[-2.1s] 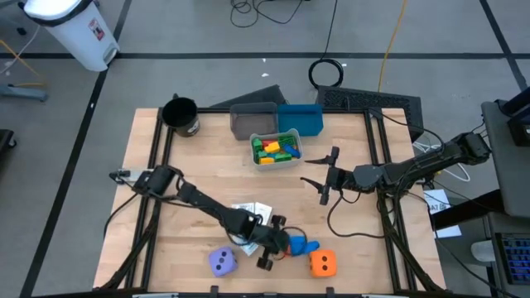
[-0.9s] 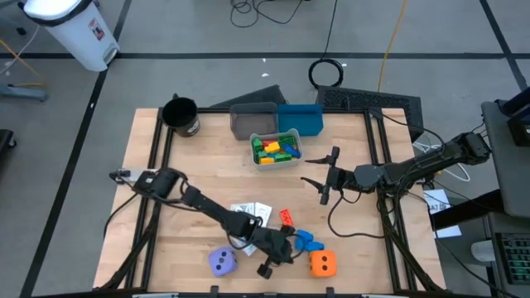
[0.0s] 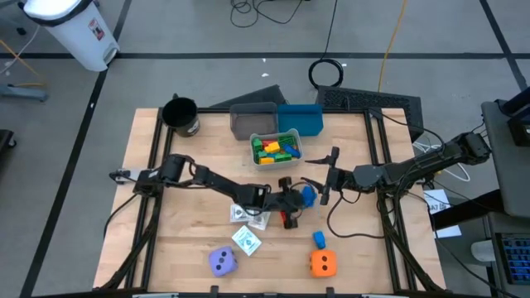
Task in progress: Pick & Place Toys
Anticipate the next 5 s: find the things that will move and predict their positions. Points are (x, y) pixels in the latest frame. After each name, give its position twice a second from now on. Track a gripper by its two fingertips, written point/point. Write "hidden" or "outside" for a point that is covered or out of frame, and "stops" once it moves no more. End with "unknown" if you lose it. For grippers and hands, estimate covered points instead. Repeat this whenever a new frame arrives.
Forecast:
small blue toy block: (303, 197) (301, 189) hidden hidden hidden hidden (282, 179) stops
robot's left gripper: (304, 202)/(304, 203) (298, 182)/(300, 185) (270, 156)/(279, 169) (270, 156)/(278, 168) (273, 155)/(282, 168) (273, 155)/(282, 169) (267, 153)/(277, 165) (270, 155)/(279, 167) stops
robot's right gripper: (302, 176)/(305, 162) (307, 179)/(311, 164) (306, 192)/(310, 176) (304, 192)/(308, 179) (304, 191)/(307, 181) (303, 188)/(305, 180) (303, 192)/(304, 185) (302, 202)/(305, 183) (303, 209)/(303, 189) (302, 204)/(304, 184) (301, 203)/(304, 184)

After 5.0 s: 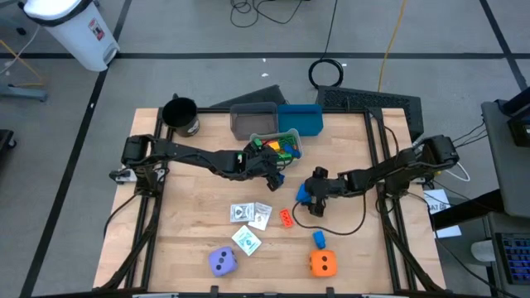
large blue toy block: (305, 194) (305, 194) (306, 188) (303, 181) (302, 181) hidden hidden hidden (271, 153) stops
robot's left gripper: (272, 156)/(280, 168) (272, 156)/(281, 167) (287, 167)/(296, 178) (295, 172)/(302, 183) (302, 176)/(307, 185) (298, 166)/(301, 171) (267, 142)/(273, 146) (258, 145)/(267, 152) (259, 142)/(272, 154) (262, 157)/(269, 175) (257, 158)/(264, 175)
robot's right gripper: (301, 203)/(304, 184) (302, 201)/(304, 187) (303, 195)/(305, 179) (298, 190)/(301, 174) (298, 189)/(302, 173) (297, 189)/(303, 170) (298, 190)/(303, 171) (297, 189)/(303, 171) (297, 189)/(303, 171) (296, 202)/(299, 183) (285, 234)/(280, 216)

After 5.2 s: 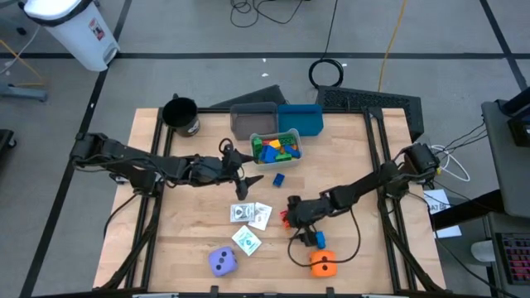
red-orange toy block: (286, 218) (304, 193) (304, 195) hidden hidden hidden (306, 199) (298, 197) (291, 188) stops
robot's left gripper: (257, 158)/(264, 175) (256, 159)/(263, 175) (256, 159)/(263, 175) (256, 159)/(263, 175) (256, 159)/(263, 175) (256, 159)/(263, 175) (256, 159)/(263, 175) (257, 161)/(264, 174) (275, 173)/(281, 185) (289, 182)/(295, 193) (295, 182)/(297, 186)
robot's right gripper: (292, 238)/(286, 220) (300, 211)/(301, 193) (299, 198)/(307, 183) (301, 195)/(310, 182) (303, 196)/(308, 181) (304, 200)/(308, 184) (300, 203)/(302, 188) (291, 208)/(290, 192) (283, 194)/(285, 178) stops

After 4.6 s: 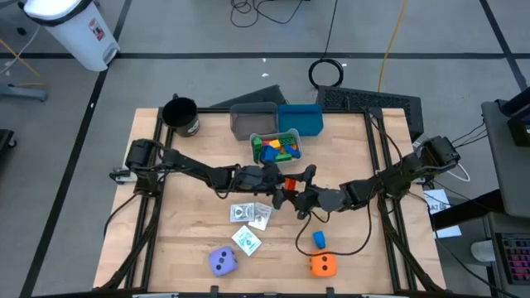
red-orange toy block: (290, 185) (290, 185) (286, 185) (286, 185) (281, 154) (283, 150) stops
robot's left gripper: (292, 180)/(298, 192) (295, 180)/(297, 184) (293, 177)/(294, 181) (294, 185)/(294, 189) (285, 146)/(288, 149) (281, 142)/(287, 146) (281, 143)/(286, 151) (284, 174)/(289, 185) (278, 181)/(286, 194) (274, 176)/(283, 186) (274, 178)/(283, 187)
robot's right gripper: (282, 193)/(285, 177) (283, 193)/(286, 177) (288, 191)/(294, 175) (295, 191)/(299, 173) (300, 182)/(307, 164) stops

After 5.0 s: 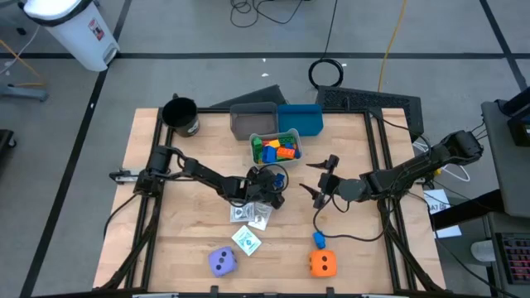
small blue toy block: (278, 180) (282, 183) hidden hidden hidden (259, 155) stops
robot's left gripper: (274, 178)/(283, 187) (278, 181)/(283, 186) (280, 177)/(284, 183) (254, 149)/(260, 153) (257, 154)/(265, 158) (259, 151)/(269, 158) (263, 179)/(268, 191) (245, 214)/(244, 229) (243, 203)/(247, 217) (246, 202)/(247, 219) (247, 206)/(247, 223)

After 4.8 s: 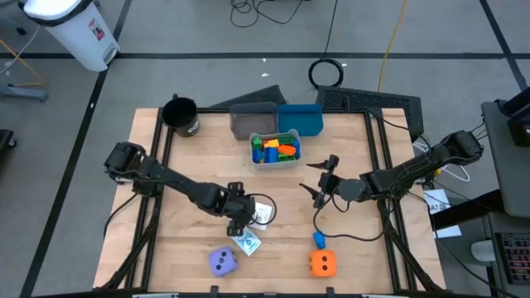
gray patterned card pack: hidden hidden hidden hidden hidden (252, 198) (256, 176) (256, 148) (251, 118) (263, 122) (274, 149)
robot's left gripper: (247, 202)/(247, 219) (243, 206)/(243, 223) (246, 202)/(246, 219) (248, 202)/(248, 217) (250, 205)/(250, 212) (253, 193)/(254, 197) (258, 180)/(259, 183) (264, 142)/(265, 146) (249, 115)/(251, 118) (259, 115)/(260, 118) (275, 152)/(276, 156)
robot's right gripper: (300, 183)/(306, 165) (300, 183)/(306, 165) (300, 183)/(306, 165) (300, 183)/(306, 165) (300, 183)/(306, 165) (300, 183)/(306, 165) (300, 183)/(306, 165) (300, 183)/(306, 165) (298, 169)/(305, 152) (298, 166)/(305, 149) (296, 166)/(302, 149)

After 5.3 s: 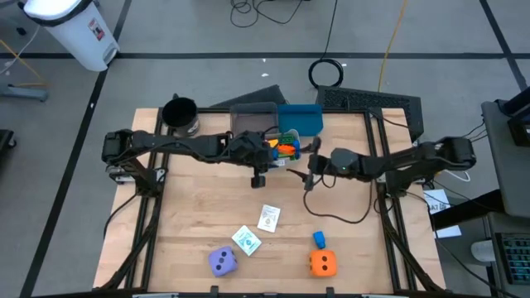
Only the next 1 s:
robot's right gripper: (287, 168)/(291, 151) (278, 170)/(279, 159) (279, 170)/(279, 167)

